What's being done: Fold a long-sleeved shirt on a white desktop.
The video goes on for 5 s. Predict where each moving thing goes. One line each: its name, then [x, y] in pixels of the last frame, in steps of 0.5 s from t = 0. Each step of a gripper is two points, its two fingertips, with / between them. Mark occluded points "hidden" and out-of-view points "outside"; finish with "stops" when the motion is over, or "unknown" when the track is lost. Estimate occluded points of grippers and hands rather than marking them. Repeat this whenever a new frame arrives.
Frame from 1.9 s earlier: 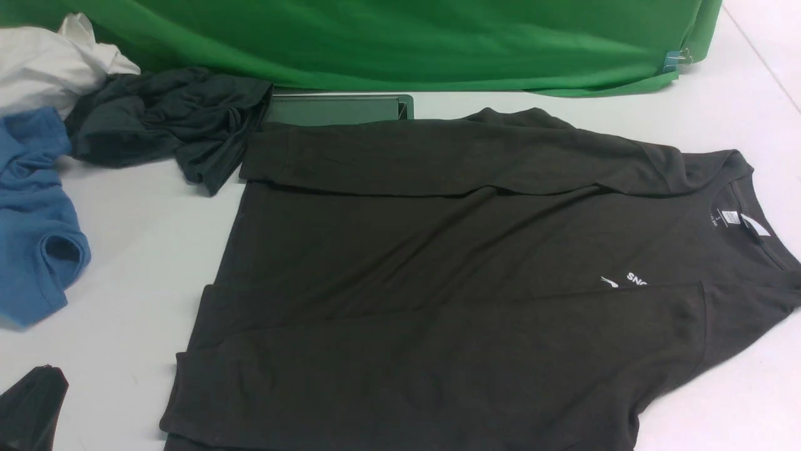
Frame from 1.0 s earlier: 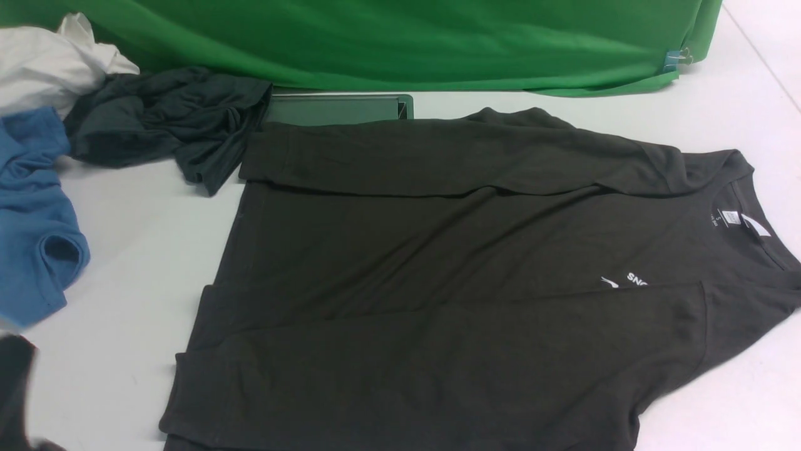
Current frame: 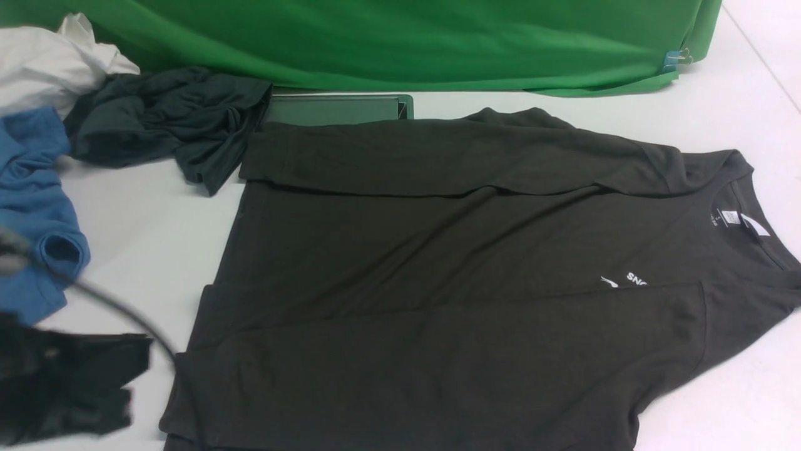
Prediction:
robot's left gripper: [134, 352]/[136, 352] [253, 341]/[254, 342] [256, 371]/[258, 372] [236, 361]/[237, 362] [167, 349]/[191, 362] [176, 344]/[202, 360] [193, 361]/[197, 363] [184, 357]/[188, 359] [187, 279]/[191, 281] [183, 193]/[187, 195] [187, 213]/[191, 215]
robot's right gripper: outside outside outside [793, 336]/outside [750, 391]/[762, 362] [750, 393]/[763, 360] [746, 386]/[760, 352] [743, 376]/[757, 342] [737, 354]/[752, 320] [734, 342]/[750, 308] [722, 348]/[739, 317]

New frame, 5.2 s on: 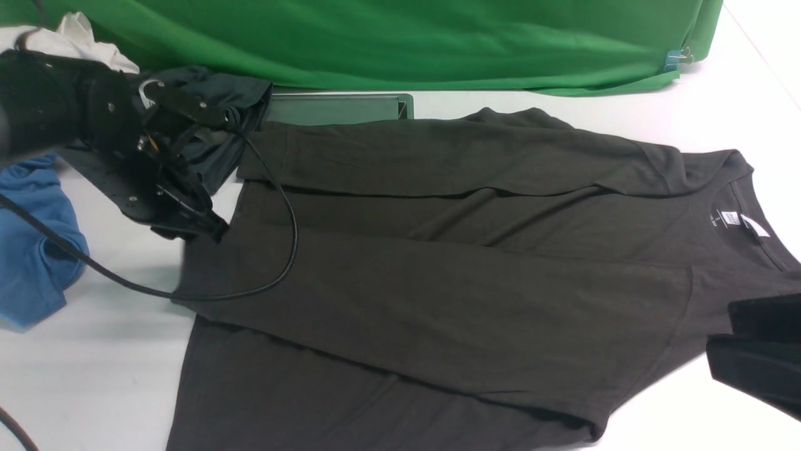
robot's left gripper: [184, 224]/[192, 230] [188, 202]/[230, 215] [229, 356]/[230, 358] [175, 378]/[177, 379] [159, 363]/[160, 364] [253, 202]/[254, 203] [269, 173]/[270, 204] [277, 172]/[277, 182] [270, 166]/[270, 169] [260, 165]/[260, 168] [218, 226]/[217, 230]
robot's right gripper: [717, 358]/[735, 326] [628, 422]/[669, 390] [578, 422]/[618, 402] outside outside [641, 393]/[660, 367] [666, 321]/[686, 292] [670, 313]/[690, 284] stops

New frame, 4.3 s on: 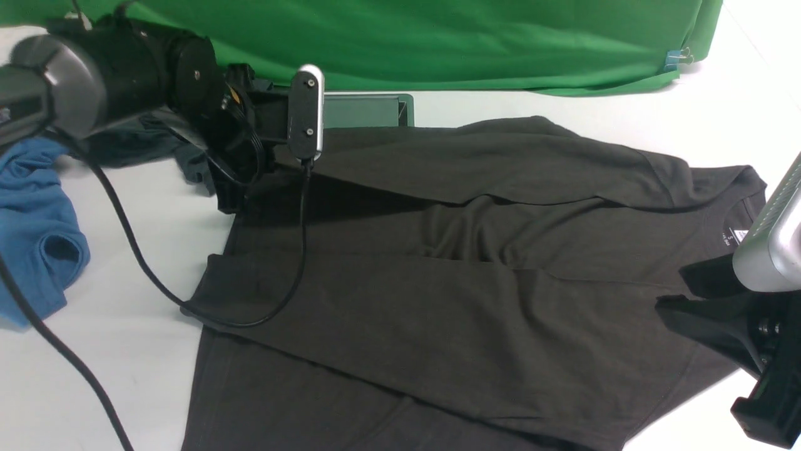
robot's left gripper: [267, 163]/[267, 166] [230, 215]/[229, 219] [220, 227]/[220, 236] [236, 254]/[249, 292] [263, 364]/[264, 368] outside outside [207, 444]/outside outside outside [147, 444]/[147, 449]
robot's right gripper: [670, 312]/[690, 284] [670, 312]/[690, 283] [670, 311]/[690, 283] [667, 303]/[690, 282] [666, 316]/[689, 303] [664, 315]/[687, 302] [661, 311]/[684, 298] [654, 307]/[677, 294] [654, 307]/[677, 294] [659, 316]/[681, 302] [625, 448]/[635, 415]

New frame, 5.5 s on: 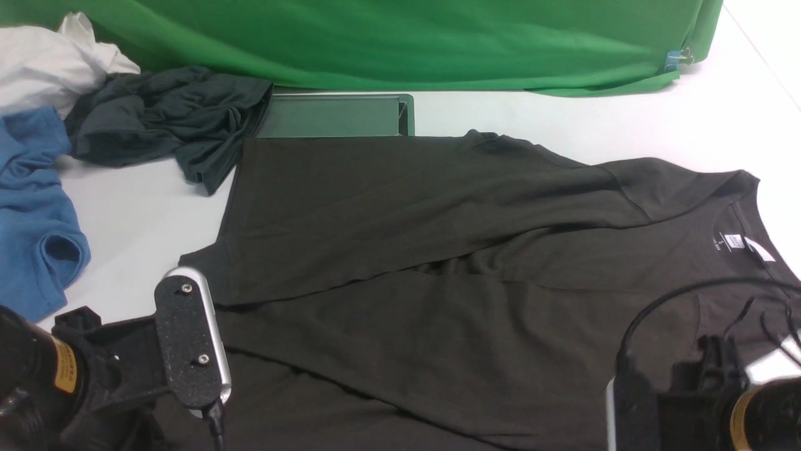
dark gray long-sleeved shirt: [458, 306] [458, 306] [458, 306] [466, 310] [473, 314] [481, 318] [473, 296] [470, 272] [475, 244] [478, 228] [480, 230]
robot's left gripper: [148, 447]/outside [150, 446]/outside [149, 448]/outside [144, 444]/[145, 450] [136, 444]/[138, 449] [179, 373]/[181, 377] [180, 301]/[184, 304] [197, 191]/[200, 193] [212, 132]/[215, 134] [227, 138]/[230, 141] [218, 109]/[230, 119]
robot's right gripper: outside/[679, 406] [747, 436]/[740, 371] [698, 392]/[688, 353] [718, 391]/[717, 387] [772, 430]/[771, 425] [745, 397]/[745, 393] [720, 357]/[720, 353] [710, 260]/[711, 256] [689, 180]/[690, 177] [664, 188]/[675, 172] [637, 163]/[651, 155]

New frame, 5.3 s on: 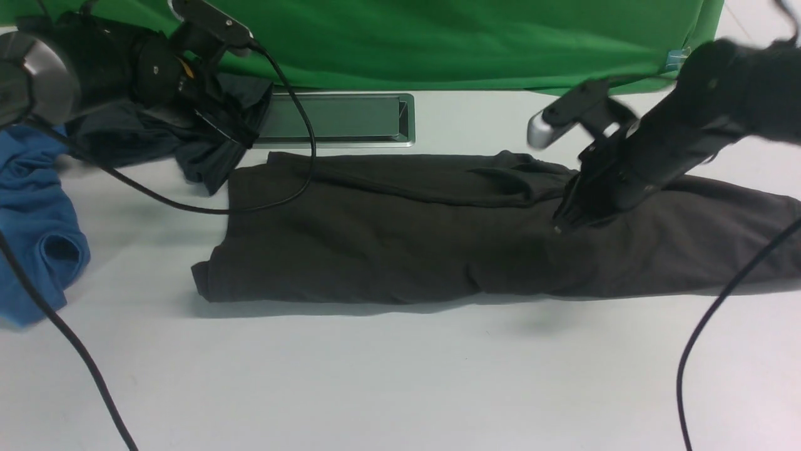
robot's left gripper: [210, 109]/[233, 124] [278, 137]/[279, 138] [295, 161]/[296, 162] [293, 226]/[295, 227] [305, 288]/[306, 289] [304, 288]/[305, 289] [259, 177]/[261, 178] [202, 192]/[204, 193] [236, 223]/[238, 224] [283, 264]/[285, 265] [251, 212]/[253, 213]
robot's right gripper: [562, 222]/[563, 221] [530, 206]/[531, 205] [543, 116]/[544, 116] [526, 209]/[527, 208] [519, 228]/[520, 228] [533, 132]/[535, 131] [494, 90]/[497, 89] [453, 171]/[455, 170] [535, 100]/[539, 98] [791, 127]/[798, 126] [788, 193]/outside

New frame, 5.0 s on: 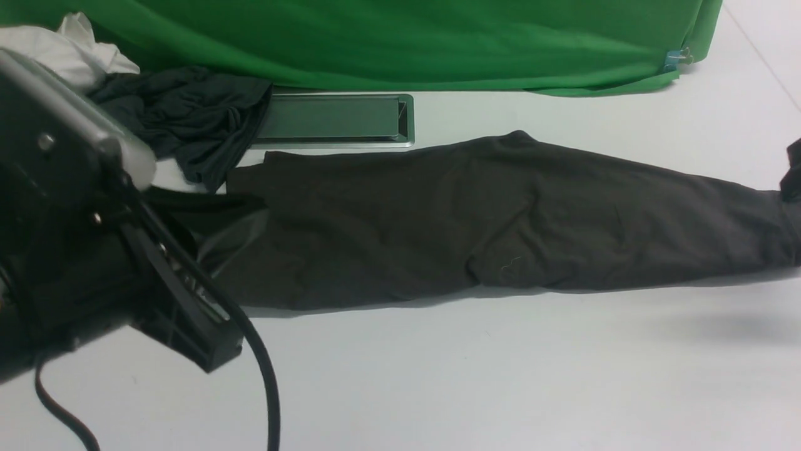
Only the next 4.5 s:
dark gray long-sleeved shirt: [486, 224] [486, 224] [486, 224] [486, 224] [486, 224] [489, 227] [524, 223] [578, 215] [514, 211] [490, 219]
robot's left gripper: [251, 212]/[253, 213] [252, 226]/[254, 228] [252, 226]/[254, 228] [252, 225]/[254, 227] [252, 225]/[254, 227] [252, 227]/[254, 229] [224, 218]/[226, 220] [219, 219]/[221, 221] stops
robot's right gripper: [788, 193]/outside [768, 221]/outside [742, 247]/[796, 257] [745, 228]/outside [735, 215]/[796, 228] [740, 223]/[766, 228] outside [745, 58]/[755, 60] [501, 41]/[508, 43] [417, 103]/[424, 104]

